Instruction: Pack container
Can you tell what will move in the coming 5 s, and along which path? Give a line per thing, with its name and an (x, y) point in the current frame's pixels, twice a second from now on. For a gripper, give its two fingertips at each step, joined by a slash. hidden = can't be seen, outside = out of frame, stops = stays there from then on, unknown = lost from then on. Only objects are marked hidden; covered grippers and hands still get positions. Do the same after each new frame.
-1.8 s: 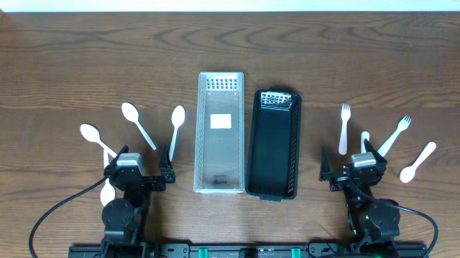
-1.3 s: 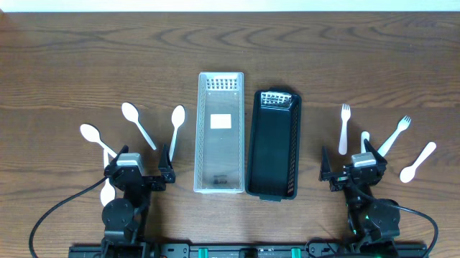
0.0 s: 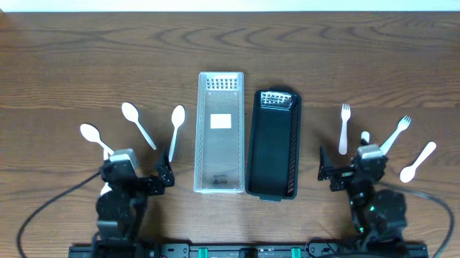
robot's left gripper: (128, 154)/(164, 150) (127, 143)/(165, 134) (150, 144)/(162, 141) (158, 147)/(159, 147) (173, 147)/(174, 147) (190, 150)/(190, 150) (167, 142)/(191, 143) (115, 136)/(153, 128) (113, 139)/(151, 131) stops
robot's right gripper: (323, 145)/(361, 140) (321, 121)/(353, 117) (321, 133)/(323, 133) (308, 138)/(313, 138) (297, 139)/(302, 139) (294, 138)/(298, 138) (316, 102)/(350, 104) (340, 93)/(374, 100) (331, 111)/(362, 117) stops

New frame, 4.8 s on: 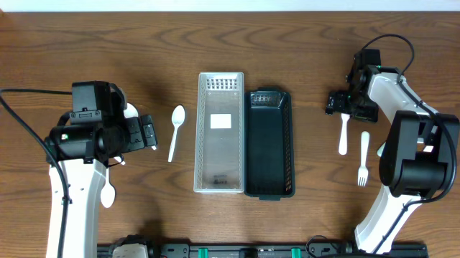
white plastic fork: (344, 129) (344, 129) (343, 129) (332, 118) (305, 121) (264, 160) stops
robot's right gripper: (331, 112)/(360, 119) (334, 112)/(355, 117) (341, 113)/(348, 115) (344, 108)/(350, 110) (288, 97)/(295, 97) (256, 132)/(273, 130) (336, 95)/(361, 102) (358, 143)/(390, 162) (349, 158)/(379, 176) (346, 155)/(374, 171) (347, 162)/(369, 174)

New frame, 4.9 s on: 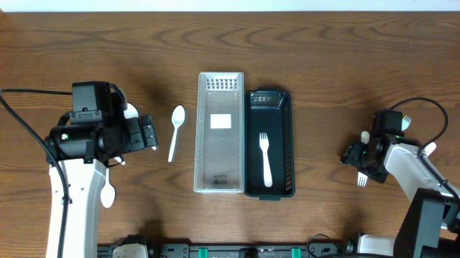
white plastic fork: (364, 158) (361, 158) (357, 151) (350, 134) (301, 114) (270, 127) (267, 130) stops
robot's right gripper: (348, 160)/(369, 173) (351, 166)/(364, 174) (354, 168)/(361, 172) (352, 164)/(359, 167) (284, 122)/(291, 122) (267, 137)/(275, 137) (300, 90)/(324, 94) (392, 98)/(423, 119) (392, 121)/(420, 141) (388, 120)/(415, 139) (396, 121)/(410, 130)

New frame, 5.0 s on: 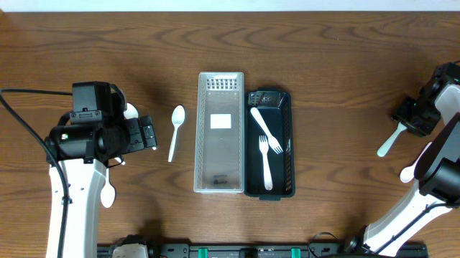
pale mint plastic fork: (395, 136) (395, 136) (388, 120) (311, 108) (275, 137) (270, 141) stops
robot's right gripper: (396, 121)/(410, 130) (401, 124)/(405, 126) (392, 98)/(397, 100) (298, 86)/(304, 87) (270, 123)/(276, 122) (281, 95)/(310, 97) (388, 96)/(422, 120) (415, 145)/(438, 174) (405, 152)/(427, 178) (414, 160)/(423, 171) (418, 164)/(419, 165)

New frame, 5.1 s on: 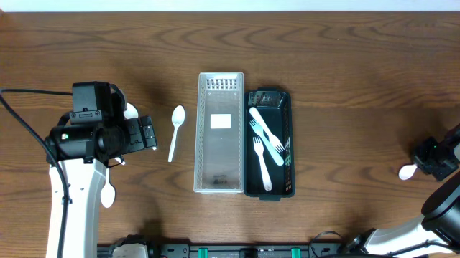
wide-handled white spoon: (420, 163) (386, 104) (318, 108) (274, 128) (275, 141) stops
robot's left gripper: (112, 141)/(150, 133) (112, 141)/(150, 133) (112, 141)/(150, 133) (112, 141)/(150, 133) (110, 135)/(150, 127) (130, 112)/(167, 113) (146, 118)/(179, 120) (153, 127)/(184, 129) (153, 134)/(183, 136) (165, 136)/(172, 136) (168, 136)/(169, 136)
robot's right gripper: (417, 162)/(418, 163) (387, 106)/(389, 107) (282, 103)/(284, 103) (266, 123)/(280, 122) (268, 102)/(299, 101) (346, 92)/(382, 102) (344, 104)/(379, 114) stops

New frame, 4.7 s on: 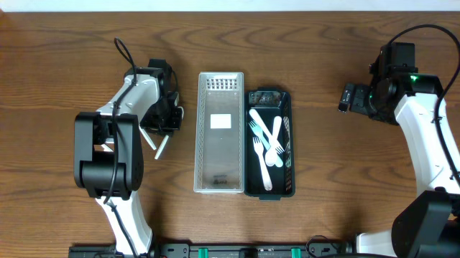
slim white plastic spoon: (169, 133) (168, 133) (197, 103) (214, 120) (228, 133) stops
robot's left gripper: (166, 135)/(170, 136) (167, 134)/(168, 134) (203, 103)/(204, 103) (221, 122)/(228, 123) (189, 107)/(215, 113) (101, 104)/(136, 89) (122, 129)/(151, 115) (125, 132)/(154, 118) (127, 135)/(155, 122) (137, 130)/(145, 126) (141, 130)/(141, 130)

